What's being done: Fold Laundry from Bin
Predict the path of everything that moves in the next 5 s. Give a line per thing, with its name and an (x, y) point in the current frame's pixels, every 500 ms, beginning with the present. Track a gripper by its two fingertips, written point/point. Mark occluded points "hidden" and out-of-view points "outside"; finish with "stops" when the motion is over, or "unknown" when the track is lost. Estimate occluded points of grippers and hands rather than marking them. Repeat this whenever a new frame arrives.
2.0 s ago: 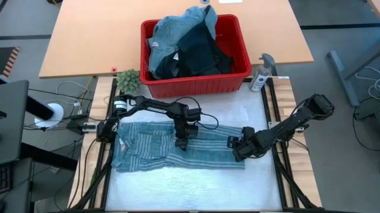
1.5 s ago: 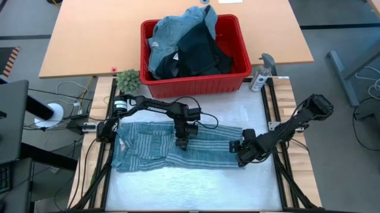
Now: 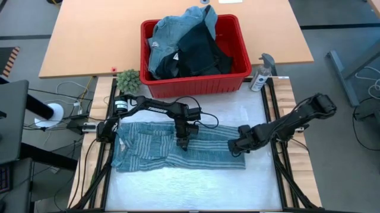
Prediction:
blue striped shirt: (179, 147) (179, 147) (179, 147) (179, 147) (179, 147) (180, 146) (183, 146) (187, 145) (183, 145) (177, 145) (170, 146)
robot's left gripper: (184, 147)/(184, 151) (184, 146)/(184, 151) (184, 146)/(184, 151) (185, 146)/(185, 151) (187, 146)/(187, 150) (192, 144)/(192, 149) (206, 136)/(206, 140) (205, 139)/(204, 144) (198, 130)/(196, 137) (189, 120)/(187, 128) (187, 120)/(185, 128)
robot's right gripper: (235, 145)/(248, 144) (233, 142)/(246, 141) (231, 143)/(243, 142) (232, 147)/(245, 145) (233, 149)/(241, 147) (235, 147)/(236, 147) (245, 144)/(245, 144) (252, 136)/(252, 136) (243, 132)/(243, 132) (217, 134)/(217, 134) (201, 134)/(201, 134)

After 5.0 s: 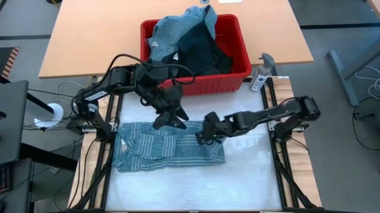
robot's left gripper: (187, 120)/(185, 128) (185, 122)/(183, 129) (185, 122)/(183, 129) (185, 122)/(183, 129) (177, 131)/(174, 140) (172, 127)/(173, 138) (169, 126)/(172, 137) (169, 125)/(172, 136) (171, 127)/(175, 137) (179, 132)/(183, 140) (184, 132)/(188, 136)
robot's right gripper: (201, 134)/(201, 134) (189, 136)/(189, 136) (186, 139)/(187, 138) (183, 141)/(186, 139) (185, 147)/(188, 141) (185, 143)/(186, 138) (184, 147)/(184, 146) (184, 137)/(184, 137) (188, 134)/(189, 133) (216, 130)/(216, 130) (211, 132)/(211, 132)

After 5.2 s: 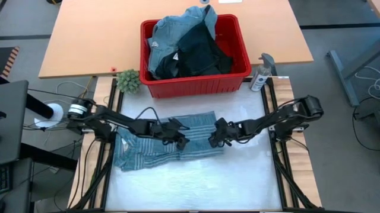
blue striped shirt: (168, 141) (175, 143) (179, 143) (183, 144) (186, 144) stops
robot's left gripper: (185, 136)/(190, 140) (190, 143)/(195, 147) (203, 141)/(207, 145) (212, 141)/(215, 145) (209, 147)/(210, 152) (201, 141)/(204, 147) (201, 142)/(203, 146) (208, 140)/(209, 143) (202, 133)/(202, 137) (198, 128)/(199, 130) (200, 125)/(201, 127)
robot's right gripper: (212, 135)/(212, 134) (217, 136)/(217, 136) (224, 133)/(226, 133) (240, 136)/(248, 134) (234, 139)/(243, 137) (231, 139)/(239, 138) (233, 140)/(235, 139) stops

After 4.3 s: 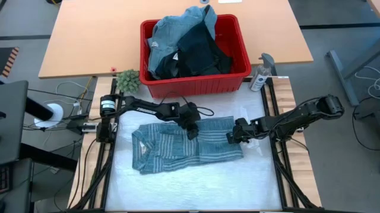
blue striped shirt: (187, 145) (188, 145) (188, 144) (189, 144) (192, 143) (196, 141) (197, 141) (197, 141) (197, 141) (199, 141) (204, 142)
robot's left gripper: (198, 127)/(199, 130) (202, 130)/(203, 131) (189, 137)/(189, 140) (183, 145)/(183, 147) (188, 146)/(188, 148) (194, 143)/(195, 145) (200, 141)/(201, 143) (180, 143)/(180, 143) (171, 148)/(171, 148) (170, 146)/(170, 146) (182, 151)/(182, 151)
robot's right gripper: (233, 140)/(233, 139) (233, 140)/(233, 140) (234, 139)/(234, 138) (235, 135)/(235, 135) (235, 135)/(235, 135) (237, 131)/(238, 131) (232, 129)/(233, 128) stops

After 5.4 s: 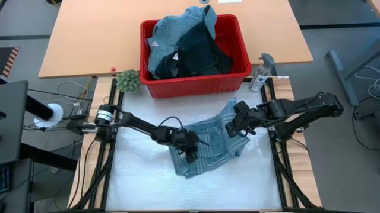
blue striped shirt: (210, 141) (208, 141) (206, 142) (204, 143) (203, 143) (203, 144) (202, 144) (202, 144) (203, 145) (203, 147) (204, 149)
robot's left gripper: (197, 149)/(197, 149) (200, 150)/(200, 150) (185, 146)/(185, 146) (174, 138)/(174, 138) (168, 124)/(168, 124) (167, 123)/(167, 123) (165, 120)/(165, 120) (170, 129)/(170, 129) (174, 131)/(174, 131) (172, 126)/(172, 126) (165, 120)/(165, 120)
robot's right gripper: (229, 124)/(229, 124) (222, 127)/(222, 127) (218, 127)/(218, 127) (209, 135)/(210, 135) (199, 143)/(199, 143) (195, 146)/(197, 144) (195, 146)/(198, 143) (198, 151)/(198, 150) (195, 160)/(196, 160) (192, 145)/(192, 145) (194, 157)/(194, 157)

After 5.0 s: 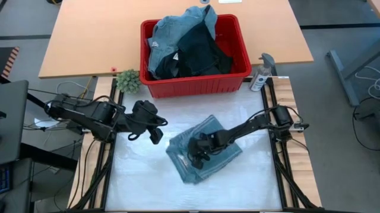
blue striped shirt: (204, 149) (221, 159) (238, 168) (249, 174) (250, 174) (252, 175) stops
robot's left gripper: (165, 120)/(165, 120) (168, 119)/(168, 119) (180, 124)/(180, 124) (187, 127)/(187, 127) (185, 119)/(185, 119) (185, 118)/(185, 118) (185, 116)/(185, 116) (188, 121)/(188, 121) (179, 101)/(179, 101) (155, 78)/(156, 83) (157, 58)/(162, 65)
robot's right gripper: (194, 157)/(194, 157) (231, 172)/(231, 172) (255, 187)/(255, 187) (237, 168)/(237, 168) (230, 149)/(230, 149) (244, 149)/(244, 149) (236, 154)/(237, 154) (240, 164)/(240, 164) (231, 158)/(232, 157) (212, 63)/(214, 60) (211, 25)/(219, 19)

